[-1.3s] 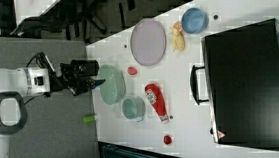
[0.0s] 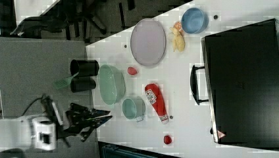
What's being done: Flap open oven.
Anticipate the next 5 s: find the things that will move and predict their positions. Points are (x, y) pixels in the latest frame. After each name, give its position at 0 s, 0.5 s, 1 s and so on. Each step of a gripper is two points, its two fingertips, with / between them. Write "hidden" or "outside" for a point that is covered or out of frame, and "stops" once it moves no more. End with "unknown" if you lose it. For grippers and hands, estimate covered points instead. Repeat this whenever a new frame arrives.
oven door with black handle: (204, 84) (204, 84) (204, 84) (204, 84) (204, 84) (204, 84) (200, 84) (196, 83) stops
black robot gripper: (110, 112)/(112, 117) (141, 102)/(144, 106) (174, 91)/(175, 94) (198, 85)/(197, 87) (204, 85)/(203, 87) (204, 86)/(204, 88) (197, 85)/(197, 87) (187, 84)/(187, 86) (189, 87)/(189, 89) (177, 85)/(178, 87) (135, 78)/(137, 82)

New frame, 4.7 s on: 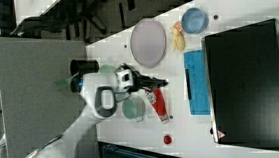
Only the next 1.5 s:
black robot gripper: (167, 81)/(168, 83) (113, 77)/(115, 81) (109, 83)/(111, 87) (104, 89)/(106, 93)

